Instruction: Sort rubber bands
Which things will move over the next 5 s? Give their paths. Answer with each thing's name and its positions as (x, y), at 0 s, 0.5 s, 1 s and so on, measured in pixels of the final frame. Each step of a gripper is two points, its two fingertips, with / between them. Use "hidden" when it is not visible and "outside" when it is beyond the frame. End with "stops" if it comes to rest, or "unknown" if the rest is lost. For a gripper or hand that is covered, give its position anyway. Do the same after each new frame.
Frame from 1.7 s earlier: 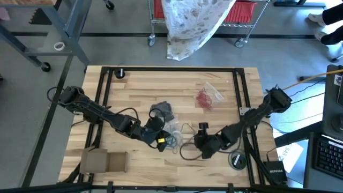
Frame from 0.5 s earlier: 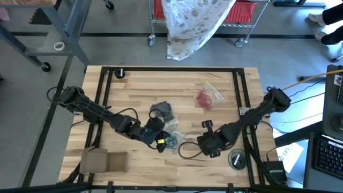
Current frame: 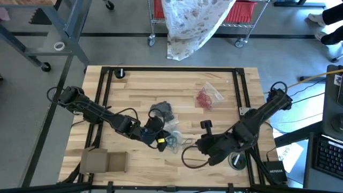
clear bag of teal rubber bands: (171, 137) (174, 135) (175, 136) (174, 138) (172, 139) (171, 139) (169, 141) (167, 143) (168, 143) (169, 142) (173, 140)
loose gray-green rubber bands: (185, 142) (184, 143) (179, 146) (177, 148) (184, 143) (186, 142) (184, 142) (183, 143) (185, 144) (190, 148) (184, 150)
robot's left gripper: (171, 134)/(171, 134) (171, 132)/(171, 132) (176, 134)/(176, 134) (177, 136)/(177, 136) (172, 136)/(172, 136) (170, 137)/(170, 137) (166, 139)/(166, 139) (166, 139)/(166, 139) (166, 139)/(166, 139) (167, 139)/(167, 139) (171, 136)/(171, 136)
robot's right gripper: (196, 143)/(196, 143) (188, 146)/(188, 146) (181, 144)/(181, 144) (179, 144)/(179, 143) (194, 154)/(192, 146) (192, 151)/(192, 144) (186, 145)/(186, 138) (184, 147)/(184, 141) (188, 146)/(188, 146) (192, 150)/(192, 150) (186, 154)/(186, 154)

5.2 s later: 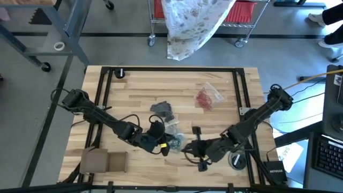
clear bag of teal rubber bands: (174, 139) (174, 139) (171, 136) (164, 127) (163, 126) (164, 129) (165, 131) (167, 134) (170, 138) (172, 141) (173, 141)
loose gray-green rubber bands: (181, 151) (178, 149) (176, 147) (176, 144) (175, 143) (178, 140) (181, 136) (178, 141) (176, 146) (173, 150) (172, 151)
robot's left gripper: (174, 137)/(174, 137) (175, 137)/(175, 137) (171, 133)/(171, 133) (160, 123)/(160, 123) (159, 123)/(159, 123) (159, 125)/(159, 125) (162, 127)/(162, 127) (172, 133)/(172, 133) (173, 139)/(173, 139) stops
robot's right gripper: (182, 151)/(182, 151) (175, 141)/(175, 141) (179, 148)/(179, 140) (181, 147)/(182, 141) (178, 140)/(180, 134) (187, 139)/(187, 138) (195, 140)/(195, 140) (181, 149)/(181, 149) (177, 146)/(177, 146) (175, 146)/(175, 146) (177, 141)/(177, 141)

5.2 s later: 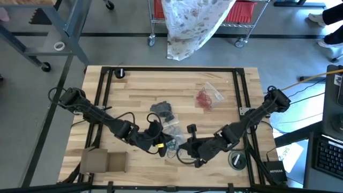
clear bag of teal rubber bands: (173, 140) (173, 140) (169, 136) (168, 135) (167, 136) (166, 137) (166, 138) (167, 139) (169, 140) stops
loose gray-green rubber bands: (171, 152) (173, 146) (176, 135) (175, 133) (174, 132) (173, 131) (171, 131) (171, 130) (172, 131) (172, 131) hidden
robot's left gripper: (174, 137)/(174, 137) (173, 138)/(173, 138) (166, 133)/(166, 133) (166, 133)/(166, 133) (166, 133)/(166, 133) (165, 135)/(165, 135) (165, 136)/(165, 136) (165, 136)/(165, 136) (170, 138)/(170, 138) stops
robot's right gripper: (179, 146)/(179, 146) (177, 141)/(177, 137) (187, 144)/(187, 138) (183, 143)/(184, 138) (179, 143)/(180, 140) (182, 141)/(182, 141) (185, 142)/(185, 142) (180, 150)/(180, 150) (172, 144)/(172, 144) (169, 151)/(169, 151) (165, 151)/(165, 151)

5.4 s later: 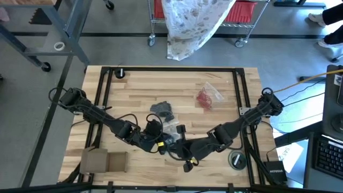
clear bag of teal rubber bands: (171, 137) (171, 138) (170, 139) (170, 140) (171, 140) (171, 139) (166, 135) (160, 129) (160, 129) (161, 132) (162, 135)
robot's left gripper: (170, 136)/(170, 136) (170, 140)/(170, 140) (170, 138)/(170, 138) (170, 138)/(170, 138) (173, 140)/(173, 140) (173, 138)/(173, 138) (169, 135)/(169, 135) (157, 125)/(157, 125) (157, 126)/(157, 126) (157, 126)/(157, 126) (161, 131)/(161, 131)
robot's right gripper: (166, 149)/(166, 149) (170, 139)/(170, 139) (170, 145)/(170, 145) (169, 141)/(169, 141) (172, 146)/(172, 146) (173, 140)/(173, 140) (177, 147)/(177, 139) (177, 142)/(177, 136) (173, 133)/(173, 127) (179, 133)/(179, 132) (187, 150)/(187, 150)

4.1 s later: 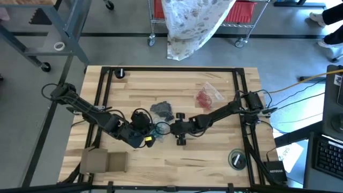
clear bag of teal rubber bands: (160, 129) (161, 132) (163, 136) (169, 141) (170, 142) (172, 142) (167, 140) (162, 136) (157, 134) stops
robot's left gripper: (157, 126)/(157, 126) (157, 127)/(157, 127) (164, 133)/(164, 133) (169, 138)/(169, 138) (172, 139)/(172, 139) (173, 141)/(173, 141) (172, 140)/(172, 140) (156, 128)/(156, 128) stops
robot's right gripper: (173, 133)/(173, 127) (182, 135)/(182, 135) (187, 153)/(187, 153) (180, 151)/(180, 151) (175, 147)/(175, 147) (175, 147)/(175, 146) (184, 154)/(182, 146) (177, 141)/(177, 134) (169, 135)/(169, 129) (167, 133)/(168, 131) (178, 137)/(178, 137)

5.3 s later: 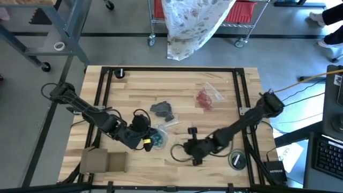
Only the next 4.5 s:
clear bag of teal rubber bands: (159, 137) (168, 142) (173, 143) (175, 142) (176, 142) (168, 134) (163, 128) (160, 122) (158, 116) (158, 120)
loose gray-green rubber bands: hidden (187, 152) (180, 155) (177, 151) hidden hidden hidden hidden (154, 136) (167, 142)
robot's left gripper: (158, 131)/(158, 131) (168, 137)/(168, 137) (173, 136)/(173, 136) (176, 136)/(176, 136) (177, 135)/(177, 135) (169, 130)/(169, 130) (157, 112)/(157, 112) (157, 109)/(157, 109) (157, 110)/(157, 110) (157, 113)/(157, 113)
robot's right gripper: (183, 146)/(183, 146) (193, 153)/(193, 153) (188, 153)/(188, 153) (178, 143)/(178, 143) (174, 144)/(175, 140) (181, 149)/(181, 139) (169, 145)/(170, 138) (158, 140)/(160, 134) (161, 138)/(161, 138) (178, 144)/(178, 144)

